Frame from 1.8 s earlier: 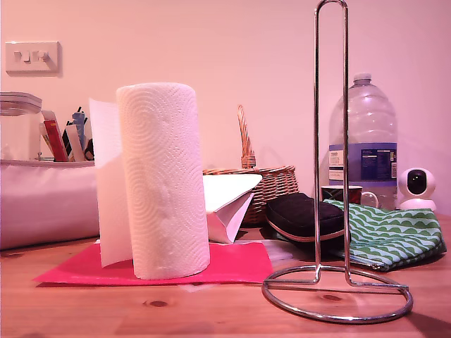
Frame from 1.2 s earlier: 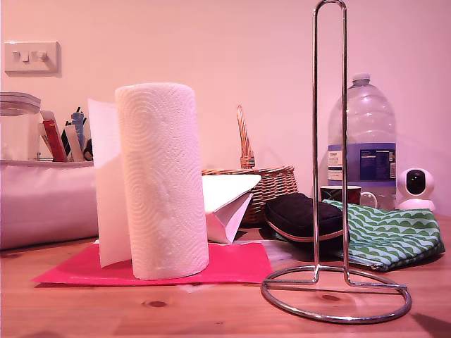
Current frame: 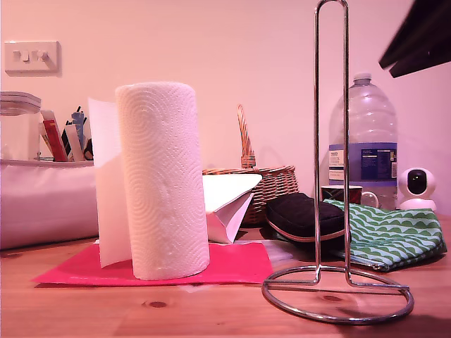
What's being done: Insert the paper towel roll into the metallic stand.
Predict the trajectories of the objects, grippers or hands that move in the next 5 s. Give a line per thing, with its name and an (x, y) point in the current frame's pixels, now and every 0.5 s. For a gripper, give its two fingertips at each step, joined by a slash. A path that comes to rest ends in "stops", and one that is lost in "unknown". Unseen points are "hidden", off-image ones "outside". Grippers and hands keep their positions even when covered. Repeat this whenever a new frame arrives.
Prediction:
white paper towel roll: (161, 181) (161, 181) (161, 181) (160, 181) (159, 181) (160, 180) (169, 161) (177, 138) (180, 125) (182, 113) (183, 111)
left gripper: outside outside (163, 64)/(163, 70) (167, 88)/(161, 89) (163, 94)/(158, 94) (162, 99)/(158, 97) (166, 79)/(162, 78) (170, 56)/(166, 54) (170, 44)/(167, 43) (170, 32)/(167, 31) (171, 31)/(168, 30)
right gripper: (381, 65)/(392, 74) (378, 62)/(392, 72) (375, 59)/(393, 70) (374, 58)/(393, 70) (374, 58)/(393, 70) (374, 58)/(393, 70) (358, 85)/(376, 92) (340, 120)/(357, 123) (342, 174)/(358, 176) (345, 229)/(359, 229) (326, 221)/(331, 221)

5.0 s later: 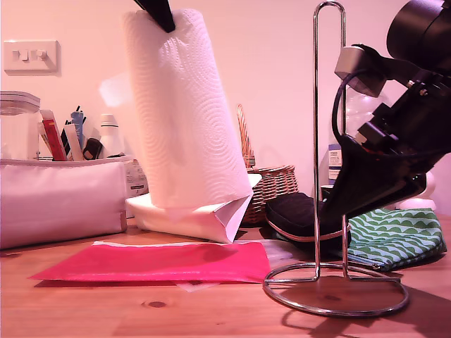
white paper towel roll: (183, 111) (185, 110) (181, 111) (178, 112) (165, 115) (152, 107) (145, 102) (140, 100) (134, 87) (130, 80) (128, 80)
chrome wire towel stand: (332, 180) (326, 183) (297, 177) (267, 170) (232, 178) (199, 184) (188, 187) stops
flat pink plastic pouch: (163, 262) (161, 262) (160, 262) (159, 262) (159, 260) (155, 261) stops
left gripper: (171, 31)/(168, 30) (173, 30)/(169, 30) (170, 31)/(167, 30) (168, 32)/(164, 31) (159, 35)/(155, 35) (148, 29)/(145, 28) (141, 25)/(138, 24) (135, 23)/(132, 22) outside outside outside
right gripper: (323, 219)/(328, 219) (325, 225)/(328, 223) (297, 217)/(300, 216) (270, 209)/(273, 208) (234, 216)/(238, 215) (200, 224)/(205, 222) (191, 231)/(196, 228) (189, 226)/(201, 223) (200, 208)/(217, 207) (224, 175)/(238, 175) (249, 133)/(259, 132)

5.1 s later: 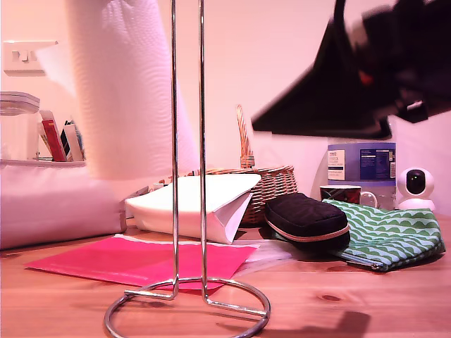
white paper towel roll: (128, 80) (131, 65) (142, 48) (154, 35) (167, 32) (183, 19) hidden hidden (174, 2) (164, 1) (155, 1)
right gripper: (254, 125)/(264, 123) (242, 153)/(259, 151) (190, 203)/(215, 194) (168, 228)/(198, 215) (160, 243)/(189, 225) (157, 249)/(187, 230) (158, 254)/(185, 234) (163, 259)/(186, 241) (180, 263)/(194, 251) (187, 268)/(198, 257) (187, 270)/(198, 258)

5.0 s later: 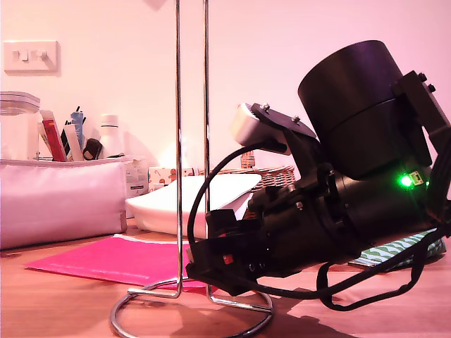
white paper towel roll: (155, 1) (165, 3) (176, 15) (169, 8) (171, 4) (166, 7) (168, 7) (173, 14) stops
chrome wire towel stand: (192, 187) (192, 187) (185, 170) (187, 180) (190, 184) (187, 183) (187, 183) (186, 182) (185, 178) (178, 174) (179, 176)
right gripper: (187, 270)/(198, 258) (187, 270)/(198, 258) (184, 268)/(195, 256) (187, 266)/(197, 255) (183, 258)/(195, 248) (174, 246)/(186, 236) (174, 246)/(186, 236) (173, 245)/(185, 235) (172, 242)/(186, 232) (165, 233)/(188, 223) (173, 181)/(195, 182)

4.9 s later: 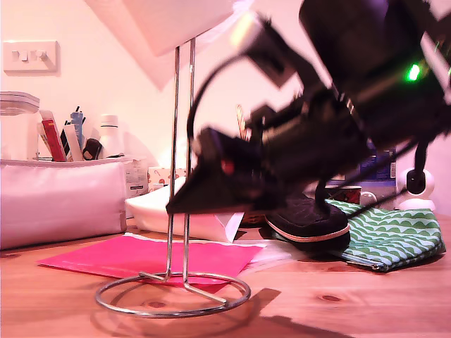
white paper towel roll: (176, 18) (170, 16) (169, 15) (170, 15) (171, 15) (173, 15) (172, 18) (172, 21) (169, 28) (168, 33) (171, 36)
chrome wire towel stand: (179, 175) (178, 179) (178, 180) (179, 180) (179, 181) (180, 181) (184, 179) (187, 178) stops
right gripper: (168, 208)/(187, 203) (196, 69)/(224, 97) (201, 0)/(238, 0) (236, 0)/(263, 15) (219, 0)/(240, 6) (208, 0)/(225, 0) (206, 0)/(223, 0) (204, 0)/(222, 3) (205, 0)/(224, 19) (207, 0)/(227, 33) (212, 0)/(234, 44)

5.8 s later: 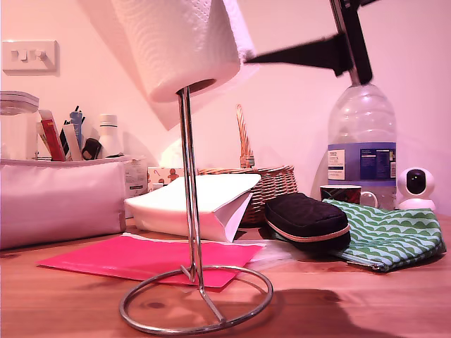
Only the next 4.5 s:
white paper towel roll: (176, 39) (155, 44) (170, 50) (192, 55) (193, 58) (195, 74) (200, 83) (205, 90) (207, 96) (208, 101)
chrome wire towel stand: (192, 179) (181, 173) (184, 175) (190, 179) stops
right gripper: (220, 0)/(245, 62) (192, 1)/(221, 82) (214, 3)/(244, 81) (260, 24)/(299, 95) (304, 88)/(331, 121) (323, 102)/(328, 109) (326, 106)/(331, 113) (328, 109)/(333, 116) stops

